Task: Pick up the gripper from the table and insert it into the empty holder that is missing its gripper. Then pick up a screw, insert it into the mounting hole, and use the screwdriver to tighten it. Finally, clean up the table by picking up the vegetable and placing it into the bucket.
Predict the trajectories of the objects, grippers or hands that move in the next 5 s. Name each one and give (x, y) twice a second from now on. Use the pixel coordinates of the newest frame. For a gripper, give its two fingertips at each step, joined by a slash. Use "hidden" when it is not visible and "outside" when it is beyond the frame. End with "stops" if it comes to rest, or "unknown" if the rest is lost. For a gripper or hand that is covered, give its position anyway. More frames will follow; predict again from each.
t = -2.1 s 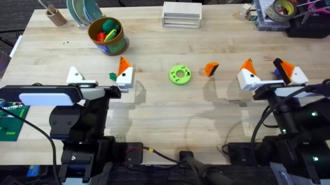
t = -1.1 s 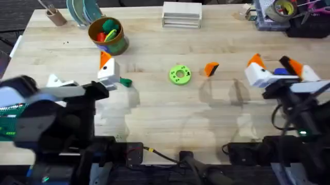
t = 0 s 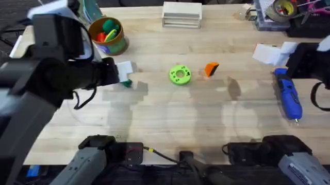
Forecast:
left gripper: (95, 63)/(131, 69) (103, 64)/(136, 71) (94, 59)/(125, 61) (87, 53)/(117, 41) (93, 61)/(122, 42) (85, 67)/(126, 55) (59, 48)/(121, 39) (78, 50)/(135, 50) (93, 58)/(142, 58) (103, 66)/(146, 66) (103, 66)/(146, 66)
right gripper: (254, 55)/(273, 67) (251, 63)/(271, 73) (250, 65)/(270, 75) stops

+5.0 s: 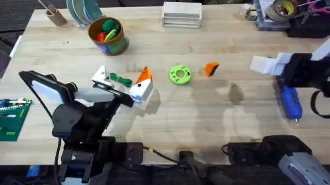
orange gripper finger with black pad: (211, 69) (211, 69) (211, 69) (211, 69) (211, 69) (211, 69) hidden hidden (211, 69) (210, 69) (211, 62)
left gripper: (103, 66)/(146, 66) (103, 66)/(146, 66) (107, 65)/(150, 69) (124, 65)/(165, 86) (133, 69)/(170, 95) stops
right gripper: (250, 66)/(270, 76) (250, 66)/(270, 76) (250, 66)/(270, 76) (250, 66)/(270, 76) (248, 65)/(268, 75) (231, 67)/(254, 73) (208, 76)/(235, 73) (204, 74)/(227, 69) (204, 73)/(223, 68) (210, 70)/(215, 68) (211, 63)/(217, 62)

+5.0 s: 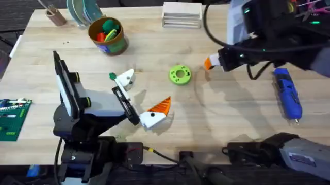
orange gripper finger with black pad: (211, 62) (204, 49) (173, 56) (152, 71) (143, 76) (139, 79) (136, 78) (134, 78) stops
right gripper: (211, 63)/(217, 62) (205, 47)/(209, 50) (174, 52)/(178, 57) (152, 66)/(156, 71) (144, 72)/(148, 77) (141, 74)/(144, 79) (137, 73)/(140, 78) (133, 73)/(137, 78) (131, 73)/(135, 78) (129, 72)/(133, 78) (128, 73)/(131, 78)

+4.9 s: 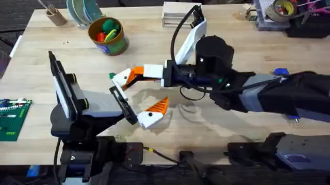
orange gripper finger with black pad: (132, 78) (134, 79) (150, 88) stops
left gripper: (130, 68)/(168, 96) (132, 69)/(169, 99) (166, 89)/(176, 122) stops
right gripper: (127, 72)/(131, 78) (128, 73)/(133, 79) (140, 71)/(148, 78) (167, 43)/(174, 54) (173, 49)/(184, 57) (175, 63)/(190, 66) (176, 78)/(196, 75) (178, 78)/(195, 73) (182, 77)/(192, 73) (185, 76)/(190, 73) (186, 76)/(191, 74)

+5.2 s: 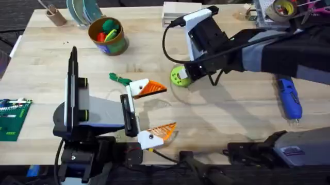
right gripper: (187, 76)/(191, 75) (187, 76)/(192, 75) (187, 76)/(192, 75) (188, 76)/(192, 75) (188, 76)/(192, 75) (188, 76)/(192, 75) (188, 76)/(192, 75) (188, 77)/(192, 75) (189, 74)/(193, 73) (192, 71)/(196, 70) (193, 73)/(197, 71)

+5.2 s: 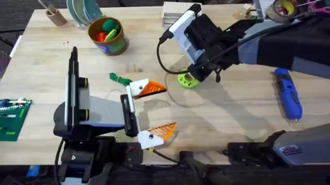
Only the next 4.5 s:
right gripper: (194, 73)/(197, 71) (194, 72)/(197, 70) (195, 59)/(199, 57) (161, 75)/(164, 74) (142, 88)/(145, 86) (139, 91)/(142, 90) stops

